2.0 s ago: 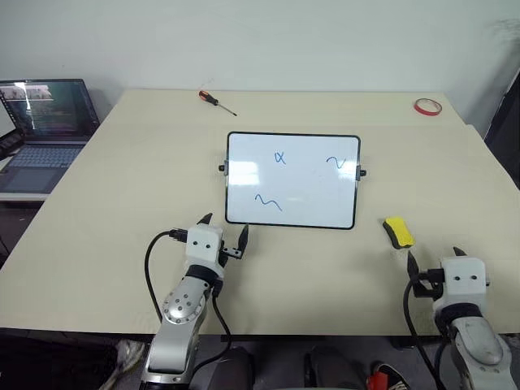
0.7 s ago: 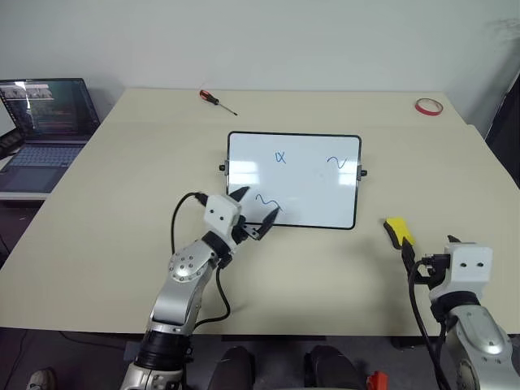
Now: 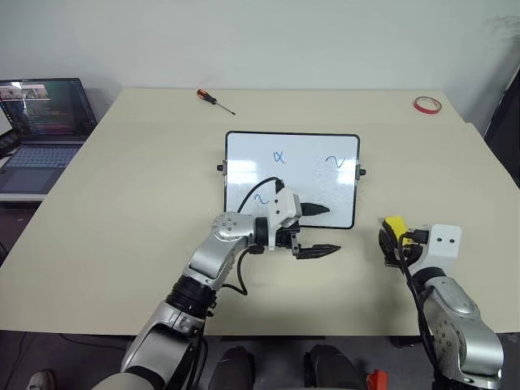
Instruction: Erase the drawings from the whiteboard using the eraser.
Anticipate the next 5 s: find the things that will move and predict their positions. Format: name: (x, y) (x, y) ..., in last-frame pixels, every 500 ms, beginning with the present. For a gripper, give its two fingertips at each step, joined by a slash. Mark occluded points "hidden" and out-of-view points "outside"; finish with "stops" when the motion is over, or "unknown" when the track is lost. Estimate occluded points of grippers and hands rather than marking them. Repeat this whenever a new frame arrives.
yellow and black eraser: (398, 232) (398, 232) (400, 231) (402, 231) (404, 207) (382, 161) (363, 161) (343, 160) (352, 173) (349, 168) (343, 165)
left gripper: (330, 210)/(341, 247) (330, 215)/(340, 253) (327, 216)/(338, 253) (323, 214)/(335, 251) (289, 175)/(314, 203) (279, 171)/(309, 195) (276, 178)/(305, 201) (273, 185)/(301, 207) (273, 186)/(302, 208) (272, 188)/(300, 210) (270, 190)/(299, 212)
right gripper: (381, 229)/(419, 229) (379, 223)/(416, 224) (386, 221)/(411, 222) (388, 220)/(411, 221) (389, 197)/(413, 199) (366, 153)/(390, 152) (349, 155)/(370, 152) (331, 157)/(350, 152) (340, 171)/(359, 166) (337, 166)/(356, 160) (330, 162)/(350, 157)

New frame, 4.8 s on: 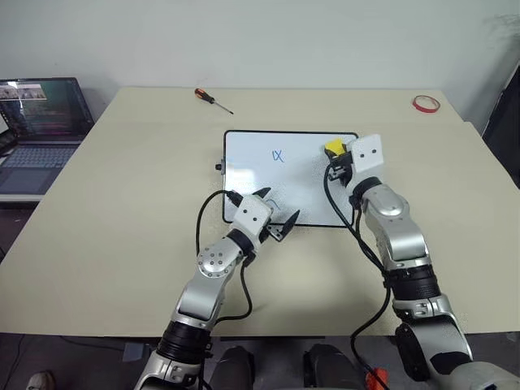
yellow and black eraser: (338, 152) (352, 184) (362, 212) (369, 227) (357, 208) (319, 172) (292, 157) (275, 173) (286, 159) (280, 167) (278, 169)
left gripper: (271, 188)/(300, 210) (269, 192)/(298, 214) (238, 208)/(269, 224) (217, 212)/(251, 224) (219, 205)/(253, 218) (227, 202)/(260, 216) stops
right gripper: (325, 149)/(344, 144) (339, 181)/(358, 176) (348, 209)/(365, 202) (354, 223)/(370, 215) (341, 205)/(358, 195) (305, 169)/(321, 160) (279, 158)/(295, 148) (263, 173)/(277, 163) (276, 160)/(290, 150) (270, 169)/(283, 158) (269, 171)/(281, 160)

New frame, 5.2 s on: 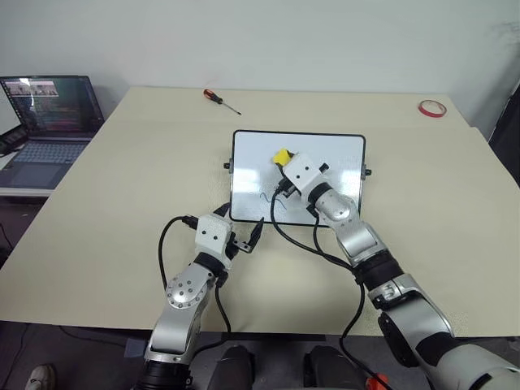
yellow and black eraser: (285, 161) (302, 169) (321, 189) (337, 214) (324, 214) (289, 189) (265, 192) (262, 206) (275, 176) (260, 195) (297, 187)
left gripper: (231, 202)/(264, 217) (231, 201)/(265, 215) (229, 208)/(263, 223) (222, 221)/(256, 235) (220, 220)/(253, 234) (221, 215)/(255, 229) (221, 214)/(254, 227) (219, 213)/(254, 227) (222, 210)/(257, 224) stops
right gripper: (276, 163)/(289, 152) (292, 171)/(305, 160) (307, 188)/(323, 179) (320, 212)/(337, 203) (308, 214)/(323, 203) (274, 189)/(289, 178) (254, 195)/(264, 182) (252, 210)/(262, 197) (264, 177)/(275, 166) (252, 199)/(259, 185) (287, 188)/(298, 177)

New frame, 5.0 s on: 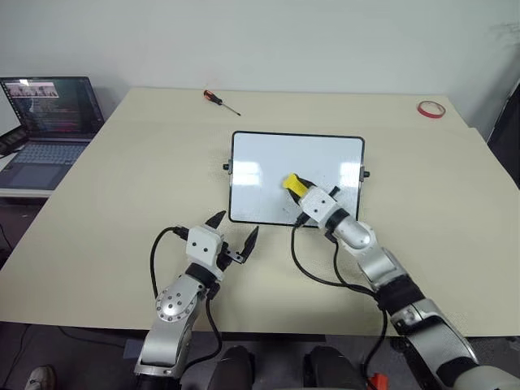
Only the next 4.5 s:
yellow and black eraser: (297, 187) (274, 218) (276, 176) (318, 180) (370, 196) (415, 225) (399, 226) (396, 227) (403, 229) (405, 231)
left gripper: (226, 210)/(258, 226) (228, 209)/(260, 226) (227, 210)/(260, 227) (244, 198)/(274, 219) (283, 196)/(303, 227) (325, 210)/(331, 247) (343, 219)/(348, 258) (340, 217)/(345, 256) stops
right gripper: (287, 188)/(298, 177) (265, 223)/(271, 209) (266, 179)/(278, 167) (304, 179)/(320, 169) (353, 192)/(374, 186) (401, 220)/(423, 216) (385, 219)/(408, 215) (383, 222)/(405, 217) (391, 223)/(413, 219) (388, 223)/(420, 222)

